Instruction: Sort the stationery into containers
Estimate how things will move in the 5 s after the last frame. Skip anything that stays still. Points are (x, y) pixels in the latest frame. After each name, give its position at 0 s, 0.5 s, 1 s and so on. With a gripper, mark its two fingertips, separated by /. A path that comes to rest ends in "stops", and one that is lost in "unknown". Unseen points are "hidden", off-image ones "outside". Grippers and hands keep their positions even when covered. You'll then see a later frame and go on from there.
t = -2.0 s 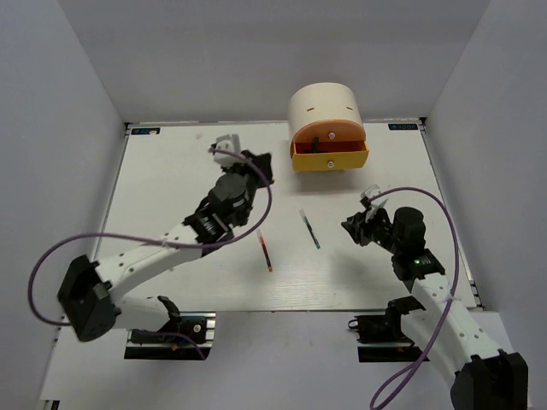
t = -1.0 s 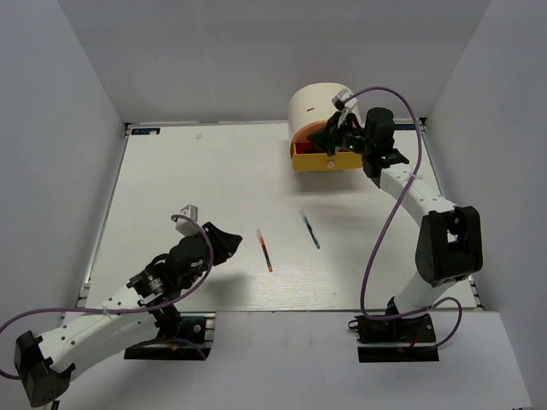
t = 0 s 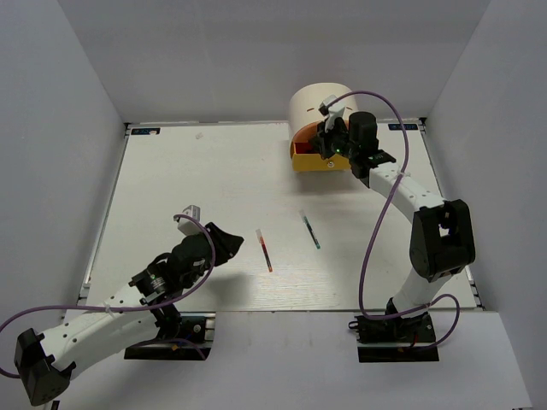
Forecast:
robot's right gripper: (310, 140)/(310, 140) (316, 141)/(316, 141) (315, 147)/(315, 147) (320, 163)/(320, 163) (328, 152)/(328, 152) (328, 147)/(328, 147) (322, 152)/(322, 152) (319, 178)/(333, 172) (326, 173)/(335, 175) (325, 164)/(333, 169) (325, 161)/(331, 167)

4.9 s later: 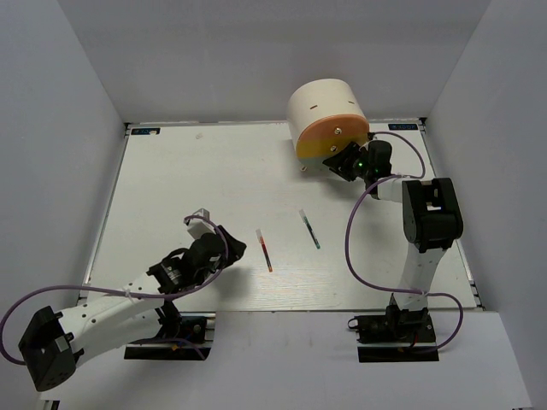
cream rounded drawer organizer: (327, 124) (327, 124) (327, 124) (327, 123) (328, 125) (330, 135) (329, 137) (325, 139) (321, 140) (322, 143) (322, 145)
robot's left gripper: (234, 249)/(244, 244) (235, 248)/(245, 243) (237, 247)/(247, 242) (237, 247)/(248, 242) (237, 248)/(248, 243) (240, 247)/(250, 242) (242, 246)/(252, 241) (255, 243)/(267, 240) stops
robot's right gripper: (325, 161)/(331, 167) (326, 164)/(331, 170) (326, 160)/(331, 166) (326, 161)/(330, 166) (327, 163)/(329, 165) (329, 176)/(331, 179) (328, 178)/(330, 181) (323, 180)/(325, 183) (322, 184)/(324, 186) (324, 193)/(326, 195) (325, 196)/(330, 202)

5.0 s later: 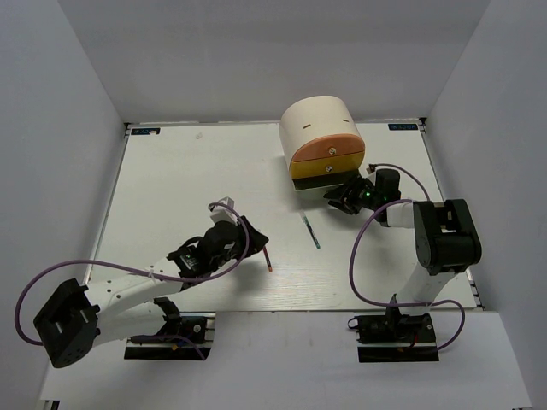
red pen: (264, 250) (264, 250) (264, 250) (264, 250) (272, 239) (295, 203) (312, 185) (324, 171) (323, 165) (326, 169) (335, 180)
robot's left gripper: (255, 241)/(267, 237) (253, 245)/(269, 239) (261, 243)/(271, 240) (257, 249)/(265, 246) (270, 235)/(271, 235) (295, 191)/(296, 191) (314, 182)/(316, 183) (324, 169)/(326, 170) (321, 162)/(323, 163) (321, 162)/(324, 165) (318, 164)/(322, 169)
robot's right gripper: (325, 195)/(329, 201) (327, 195)/(336, 205) (335, 201)/(342, 206) (341, 208)/(348, 210) (343, 205)/(356, 203) (349, 204)/(361, 200) (354, 204)/(367, 200) (354, 208)/(367, 204) stops

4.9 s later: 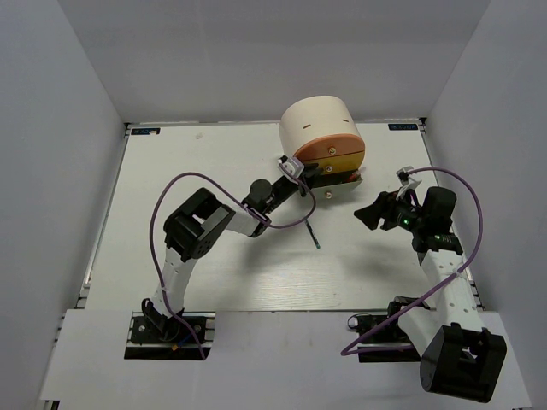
green pen: (310, 229) (310, 229) (310, 229) (310, 229) (310, 229) (310, 229) (308, 234) (307, 209) (316, 180) (321, 178) (321, 180)
robot's left gripper: (319, 164)/(323, 168) (301, 164)/(319, 183) (242, 225)/(263, 225) (224, 252)/(244, 244) (224, 256)/(245, 247) (221, 256)/(242, 246) stops
robot's right gripper: (355, 211)/(368, 208) (348, 221)/(358, 213) (321, 231)/(329, 220) (310, 240)/(328, 225) (309, 237)/(317, 231) (309, 230)/(315, 226) (308, 232)/(309, 232) (297, 210)/(298, 209) (325, 172)/(325, 171) (326, 177)/(326, 176) (325, 180)/(325, 178)

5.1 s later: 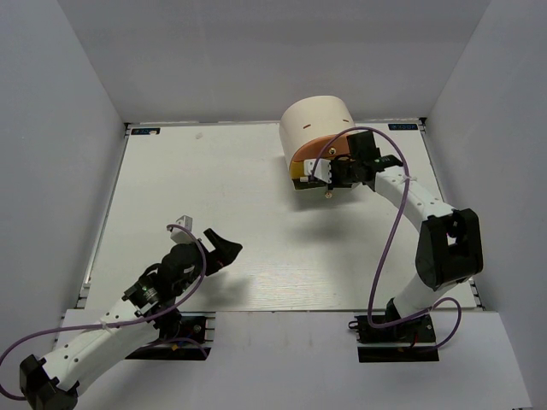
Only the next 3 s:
robot's right gripper: (326, 179)/(326, 178) (326, 180)/(326, 175) (319, 193)/(319, 193) (319, 194)/(319, 194) (323, 184)/(323, 184) (320, 176)/(320, 176) (308, 202)/(312, 187)

